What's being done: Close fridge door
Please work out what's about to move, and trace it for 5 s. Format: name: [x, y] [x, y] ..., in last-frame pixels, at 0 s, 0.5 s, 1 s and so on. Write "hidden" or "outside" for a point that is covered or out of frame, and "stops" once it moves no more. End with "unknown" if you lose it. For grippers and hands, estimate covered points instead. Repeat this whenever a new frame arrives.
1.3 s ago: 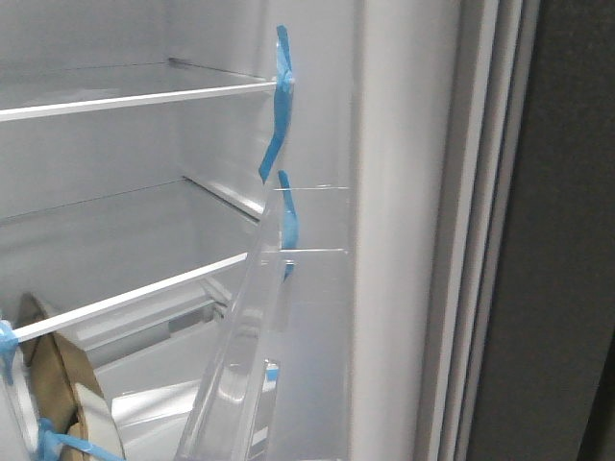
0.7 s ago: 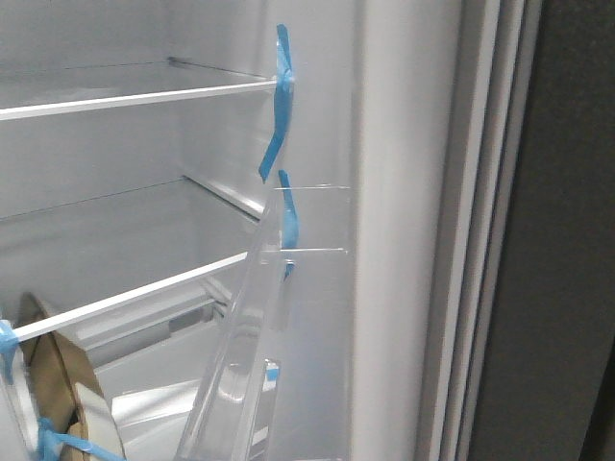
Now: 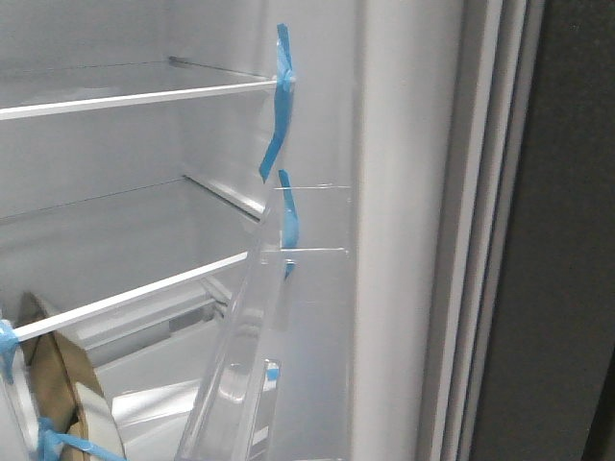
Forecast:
dark grey fridge door: [452, 245] [452, 245] [452, 245] [452, 245] [448, 245] [399, 240] [283, 229] [221, 225] [207, 226] stops

